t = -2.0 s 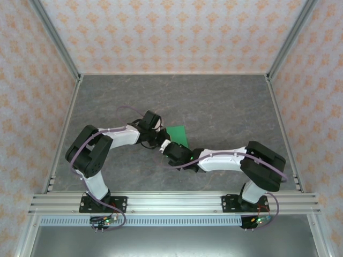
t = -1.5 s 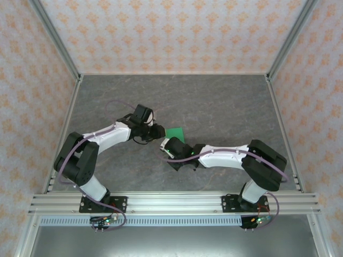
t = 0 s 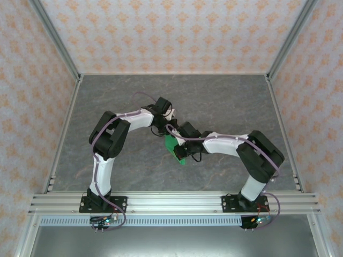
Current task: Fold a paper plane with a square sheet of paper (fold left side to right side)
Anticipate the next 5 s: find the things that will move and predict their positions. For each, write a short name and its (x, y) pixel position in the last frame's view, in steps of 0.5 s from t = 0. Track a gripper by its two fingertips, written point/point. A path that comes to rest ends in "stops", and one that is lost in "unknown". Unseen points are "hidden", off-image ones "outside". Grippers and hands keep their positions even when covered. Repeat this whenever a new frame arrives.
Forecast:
robot's left gripper: (177, 134)/(178, 134) (177, 134)/(178, 134) (177, 134)/(178, 134) (177, 134)/(178, 134) (177, 134)/(178, 134) (176, 133)/(178, 133) (168, 118)/(172, 117) (164, 139)/(165, 139) (173, 145)/(173, 144) (172, 148)/(172, 148) (171, 148)/(172, 148)
robot's right gripper: (176, 153)/(177, 153) (178, 151)/(178, 150) (178, 149)/(178, 149) (178, 150)/(179, 150) (178, 150)/(179, 150) (178, 151)/(178, 150) (178, 151)/(178, 151) (178, 151)/(178, 150) (178, 151)/(178, 150) (178, 151)/(178, 150) (178, 147)/(184, 145)

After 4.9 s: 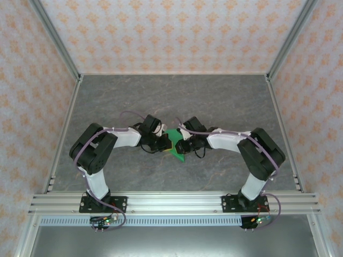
robot's left gripper: (171, 148)/(172, 148) (171, 148)/(171, 148) (171, 148)/(171, 148) (171, 148)/(171, 148) (171, 148)/(171, 148) (171, 148)/(171, 148) (171, 148)/(171, 148) (168, 145)/(168, 145) (176, 153)/(176, 153) stops
robot's right gripper: (177, 150)/(181, 149) (178, 147)/(182, 147) (175, 158)/(179, 159) (176, 160)/(179, 160) (178, 162)/(181, 163) (184, 161)/(184, 161) stops

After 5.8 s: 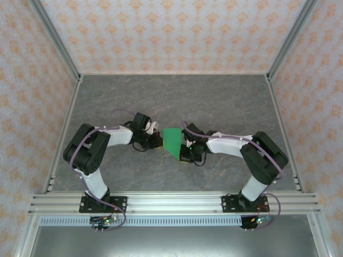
robot's left gripper: (163, 145)/(163, 145) (153, 140)/(157, 138) (164, 144)/(170, 141) (169, 136)/(173, 133) (170, 136)/(173, 133) (167, 138)/(173, 134) (154, 132)/(162, 126) (159, 142)/(164, 139) (167, 142)/(171, 140) (169, 143)/(173, 141) (169, 143)/(174, 140)
robot's right gripper: (182, 161)/(183, 161) (184, 151)/(190, 151) (182, 150)/(190, 149) (176, 157)/(184, 153) (176, 155)/(181, 152) (179, 153)/(179, 153) (177, 154)/(177, 154) stops

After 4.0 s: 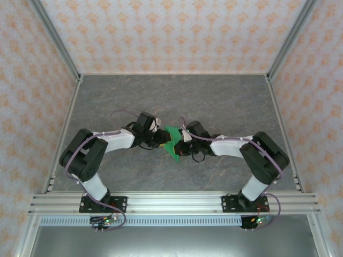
robot's right gripper: (175, 151)/(175, 151) (176, 152)/(177, 152) (176, 152)/(177, 152) (175, 151)/(178, 151) (180, 139)/(184, 141) (178, 138)/(181, 140) (177, 139)/(177, 139) (179, 141)/(179, 141) stops

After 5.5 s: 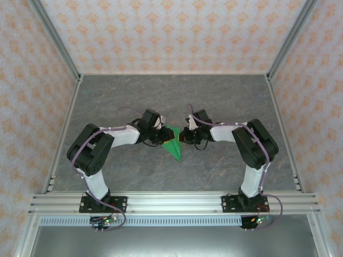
robot's left gripper: (171, 140)/(175, 138) (177, 135)/(179, 135) (177, 136)/(178, 135) (175, 135)/(177, 134) (174, 138)/(175, 137) (172, 141)/(174, 140) stops
robot's right gripper: (179, 140)/(179, 140) (179, 140)/(179, 140) (179, 140)/(179, 141) (179, 141)/(179, 141) (179, 141)/(179, 141) (179, 140)/(179, 141) (180, 138)/(182, 138) (174, 151)/(177, 152) (175, 154)/(177, 155) stops

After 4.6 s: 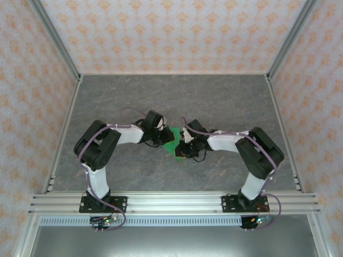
robot's left gripper: (172, 141)/(174, 140) (172, 141)/(174, 140) (173, 141)/(174, 140) (173, 141)/(174, 140) (173, 141)/(174, 140) (173, 141)/(174, 140) (172, 137)/(174, 137) (178, 146)/(178, 146) (178, 149)/(178, 149) (177, 148)/(178, 148) (173, 138)/(173, 138)
robot's right gripper: (176, 156)/(178, 156) (177, 157)/(178, 157) (179, 160)/(180, 161) (182, 165)/(184, 166) (177, 154)/(178, 155) (178, 157)/(179, 157) stops

